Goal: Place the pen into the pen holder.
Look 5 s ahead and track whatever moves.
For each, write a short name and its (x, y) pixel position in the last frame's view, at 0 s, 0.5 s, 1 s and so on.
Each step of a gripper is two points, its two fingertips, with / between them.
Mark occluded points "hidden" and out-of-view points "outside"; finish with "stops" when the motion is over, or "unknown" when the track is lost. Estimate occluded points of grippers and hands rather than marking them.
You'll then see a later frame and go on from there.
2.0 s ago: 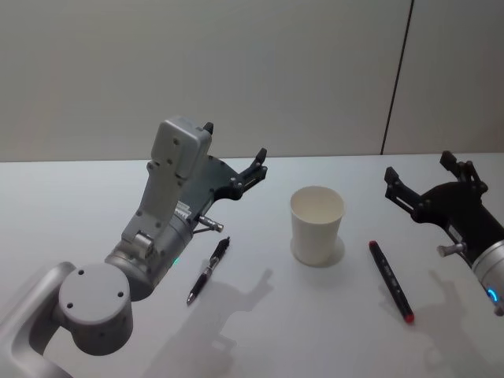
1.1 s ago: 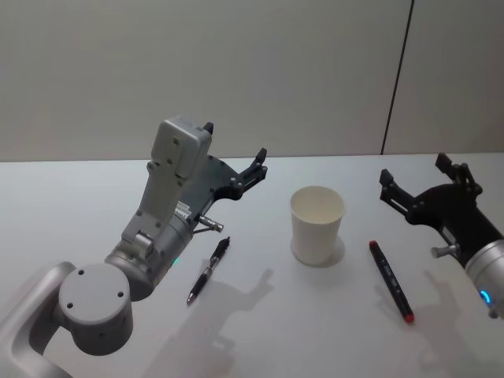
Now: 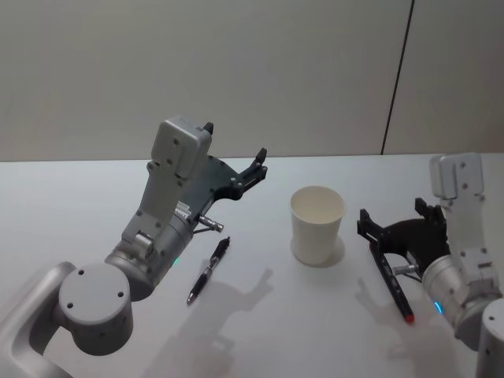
black marker with red ends: (391, 282) (391, 282) (391, 282) (391, 282) (397, 281) (401, 282) (398, 281) (388, 250) (379, 208) (362, 174) (346, 160)
robot's right gripper: (362, 217)/(414, 204) (373, 232)/(423, 224) (371, 248)/(419, 240) (365, 260)/(409, 252) (383, 271)/(405, 267) (393, 280)/(402, 279) (388, 279)/(397, 277) (379, 247)/(388, 245) (371, 208)/(381, 206) (355, 175)/(365, 171) (338, 159)/(348, 155)

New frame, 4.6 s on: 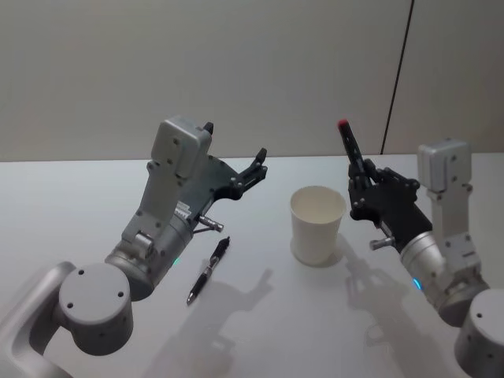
black marker with red ends: (359, 168) (343, 158) (326, 149) (318, 154) (311, 165) (308, 199) (323, 209) (310, 207) (323, 209) (314, 208) (321, 209)
robot's right gripper: (351, 170)/(361, 167) (334, 156)/(344, 153) (317, 152)/(327, 147) (307, 155)/(316, 151) (302, 162)/(310, 157) (291, 168)/(314, 155) (281, 175)/(323, 153) (293, 170)/(337, 149) (335, 166)/(385, 152) (372, 176)/(426, 167) (384, 181)/(439, 174)

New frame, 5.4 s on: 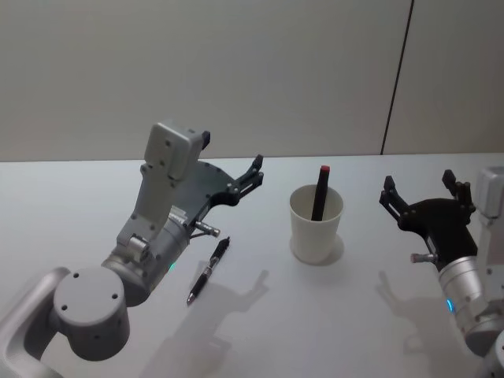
black and silver ballpoint pen: (209, 270) (209, 270) (209, 270) (209, 270) (209, 270) (209, 270) (209, 270) (209, 270) (209, 270) (209, 270) (207, 260)
robot's left gripper: (206, 142)/(256, 165) (196, 170)/(245, 190) (189, 199)/(236, 214) (188, 224)/(233, 237) (186, 244)/(228, 258) (184, 259)/(225, 272) (180, 267)/(221, 280) (178, 270)/(217, 282) (186, 275)/(208, 283) (189, 277)/(207, 283) (197, 275)/(203, 278)

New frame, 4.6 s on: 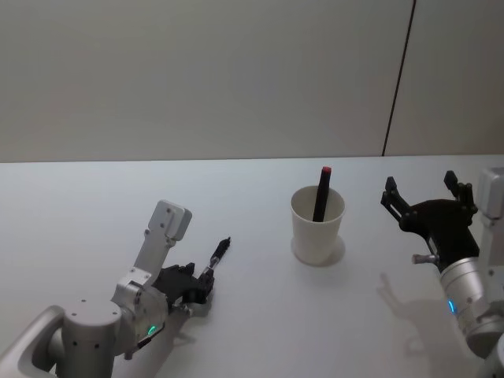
black and silver ballpoint pen: (209, 270) (207, 258) (205, 245) (202, 218) (202, 184) (212, 150) (242, 136) (261, 132) (273, 135) (283, 137) (284, 138)
robot's left gripper: (190, 276)/(207, 283) (197, 274)/(203, 277) (197, 262)/(204, 265) (192, 229)/(199, 232) (190, 194)/(197, 198) (194, 163)/(202, 167) (221, 142)/(229, 148) (251, 147)/(259, 153) (262, 150)/(269, 157) (265, 151)/(272, 158) (266, 151)/(273, 158)
robot's right gripper: (389, 184)/(445, 177) (389, 184)/(445, 177) (389, 184)/(445, 177) (389, 184)/(445, 177) (389, 184)/(445, 177) (389, 184)/(445, 177) (389, 184)/(445, 177) (389, 184)/(445, 177) (385, 185)/(441, 177) (359, 189)/(412, 175) (328, 192)/(376, 173)

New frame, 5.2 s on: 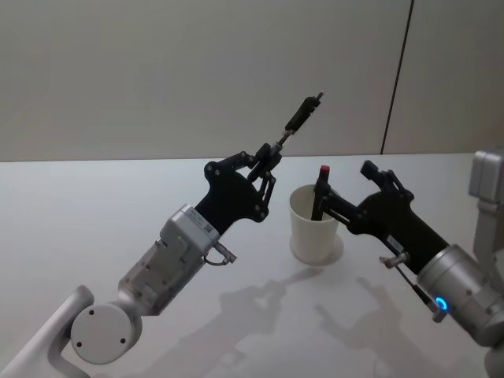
black and silver ballpoint pen: (284, 138) (284, 138) (284, 138) (284, 138) (284, 138) (284, 138) (284, 138) (284, 138) (283, 136) (282, 132) (281, 128)
robot's left gripper: (266, 151)/(274, 158) (266, 151)/(274, 158) (266, 151)/(273, 158) (266, 151)/(273, 158) (266, 151)/(273, 158) (266, 151)/(273, 158) (266, 151)/(273, 158) (266, 151)/(273, 158) (266, 151)/(273, 157) (266, 151)/(273, 157) (259, 141)/(286, 165)
robot's right gripper: (319, 187)/(364, 168) (313, 164)/(355, 147) (315, 151)/(354, 137) (296, 154)/(332, 142) (290, 142)/(325, 132) (287, 133)/(323, 125) (285, 128)/(319, 123) (291, 118)/(307, 116) (295, 107)/(301, 106) (292, 96)/(298, 96) (291, 89)/(297, 89)

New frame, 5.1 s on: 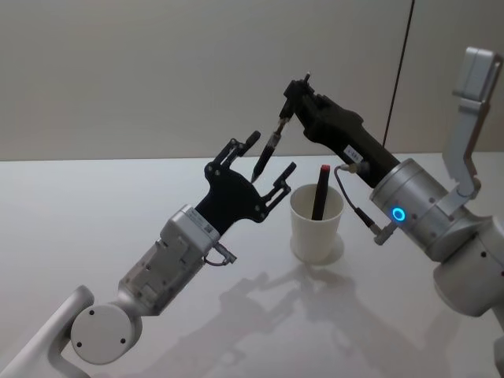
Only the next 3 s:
black and silver ballpoint pen: (280, 128) (284, 125) (298, 123) (321, 125) (324, 149) (322, 178) (320, 207)
robot's left gripper: (257, 139)/(288, 167) (248, 132)/(295, 174) stops
robot's right gripper: (291, 89)/(297, 88) (293, 87)/(299, 87) (304, 86)/(311, 86) (323, 91)/(331, 89) (329, 108)/(338, 106) (312, 121)/(325, 117) (292, 128)/(329, 116)

